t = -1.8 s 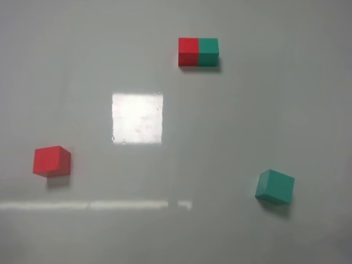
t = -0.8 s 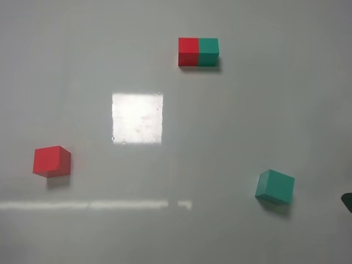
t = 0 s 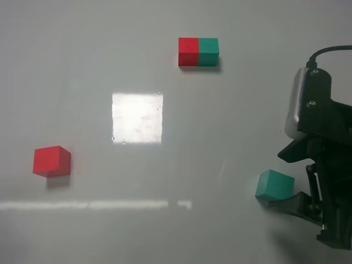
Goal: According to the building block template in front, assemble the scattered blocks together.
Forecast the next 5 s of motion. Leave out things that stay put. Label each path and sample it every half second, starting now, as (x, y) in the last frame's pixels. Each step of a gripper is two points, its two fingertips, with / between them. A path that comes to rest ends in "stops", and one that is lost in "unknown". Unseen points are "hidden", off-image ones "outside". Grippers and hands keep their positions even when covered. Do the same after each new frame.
green cube: (275, 187) (275, 187) (275, 187) (275, 187) (287, 136) (251, 137) (214, 137) (198, 117) (184, 124) (178, 134) (178, 135)
right gripper: (278, 155)/(268, 205) (278, 160)/(268, 205) (277, 167)/(266, 205) (276, 175)/(266, 203) (287, 122)/(277, 156) (250, 124)/(245, 155) (214, 125)/(212, 154) (198, 107)/(196, 136) (183, 115)/(182, 141) (177, 125)/(177, 150) (176, 119)/(177, 153)

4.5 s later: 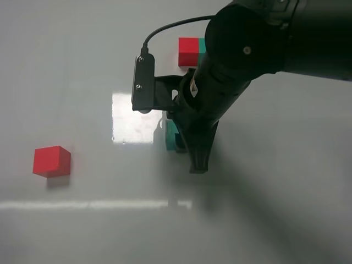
right gripper: (177, 125)/(177, 151) (176, 118)/(177, 153) (177, 88)/(176, 132) (220, 78)/(217, 99) (308, 55)/(304, 73) outside outside outside outside outside outside

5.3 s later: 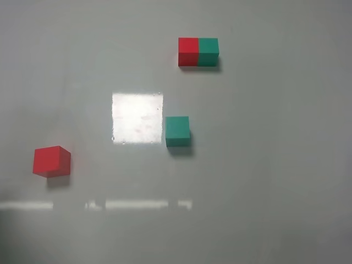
red cube: (52, 162) (52, 162) (52, 162) (52, 162) (53, 161) (51, 150) (62, 115) (87, 114) (117, 120) (141, 122) (153, 128)
left gripper: outside (20, 134)/(10, 176) (45, 133)/(37, 176) (56, 138)/(49, 178) (66, 145)/(60, 182) (62, 141)/(58, 169) (73, 104)/(68, 137) (98, 103)/(94, 131) (125, 110)/(122, 135) (147, 112)/(145, 136) (158, 118)/(158, 141)

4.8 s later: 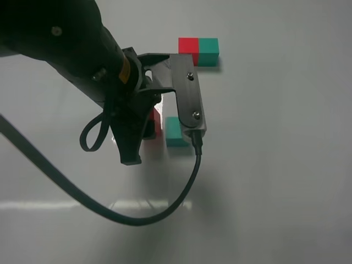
green cube: (178, 131) (180, 132) (186, 133) (186, 133) (186, 133) (186, 133) (186, 133) (187, 133) (188, 130) stops
red cube: (149, 123) (158, 131) (163, 133) (163, 134) (163, 134) (163, 134) hidden hidden hidden hidden hidden
left gripper: (153, 113)/(152, 137) (162, 121)/(162, 144) (166, 122)/(167, 145) (166, 122)/(168, 147) (166, 113)/(168, 145) (173, 109)/(175, 146) (180, 113)/(182, 153) (182, 117)/(184, 154) (183, 121)/(185, 145) (184, 120)/(183, 145) (184, 120)/(181, 145)

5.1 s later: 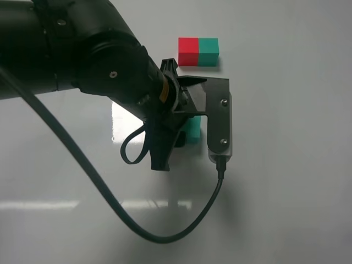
left gripper: (184, 120)/(181, 145) (183, 112)/(179, 152) (178, 70)/(176, 114) (105, 59)/(112, 75) (43, 42)/(48, 56) outside outside outside outside outside outside

